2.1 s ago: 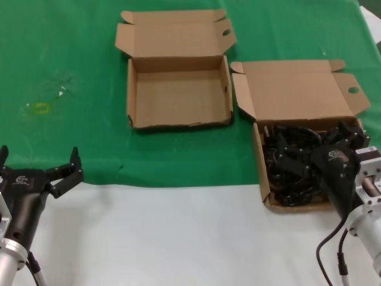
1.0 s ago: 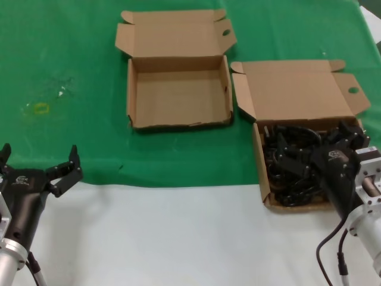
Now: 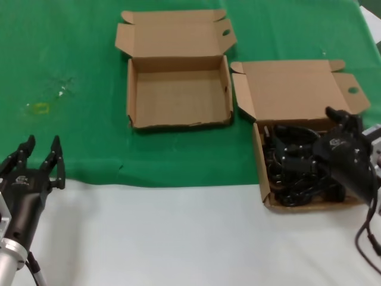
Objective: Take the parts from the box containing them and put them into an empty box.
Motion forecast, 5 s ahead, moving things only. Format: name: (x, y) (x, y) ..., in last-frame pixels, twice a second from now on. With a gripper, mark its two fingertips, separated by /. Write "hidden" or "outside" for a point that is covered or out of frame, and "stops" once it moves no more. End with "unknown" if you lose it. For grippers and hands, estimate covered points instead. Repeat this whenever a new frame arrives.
black coiled power cord: (310, 154) (310, 154) (310, 154) (310, 154) (310, 154) (310, 154) (310, 153) (311, 148) (308, 132) (268, 106) (229, 80)
robot's left gripper: (29, 143)/(52, 142) (36, 142)/(46, 141) stops
robot's right gripper: (277, 138)/(328, 110) (281, 144)/(312, 92) (311, 172)/(300, 113) (327, 172)/(303, 119) (331, 173)/(307, 122) (327, 175)/(306, 131) (323, 171)/(308, 139) (314, 157)/(308, 143) (313, 133)/(309, 125) (271, 108)/(268, 100) (230, 86)/(228, 78)

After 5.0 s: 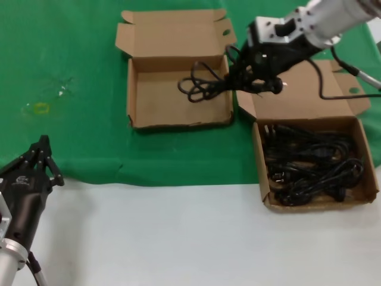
black coiled power cord: (229, 80) (203, 73) (183, 72) (171, 78) (171, 80) (170, 85) (171, 89) stops
robot's left gripper: (39, 141)/(43, 141) (39, 141)/(43, 141) (39, 141)/(43, 141) (39, 141)/(43, 141) (39, 141)/(43, 141) (39, 141)/(43, 141) (39, 141)/(43, 141) (39, 141)/(43, 141) (34, 142)/(47, 141) (21, 145)/(59, 144) (10, 148)/(67, 147)
robot's right gripper: (230, 86)/(228, 78) (203, 77)/(202, 69) (181, 77)/(180, 68) (171, 84)/(170, 75) (171, 86)/(170, 78) (170, 88)/(168, 78) (172, 91)/(168, 68) (175, 99)/(169, 59) (160, 122)/(158, 69) (137, 144)/(153, 90) (145, 144)/(178, 100)

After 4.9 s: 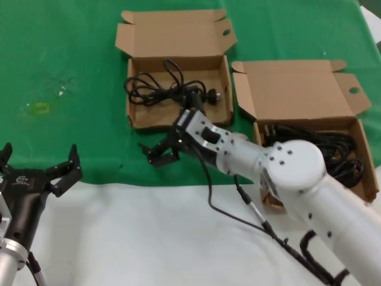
robot's left gripper: (11, 148)/(66, 146) (4, 151)/(71, 149) stops
robot's right gripper: (141, 145)/(171, 98) (176, 140)/(219, 106) (236, 137)/(289, 117) (282, 138)/(340, 126) stops

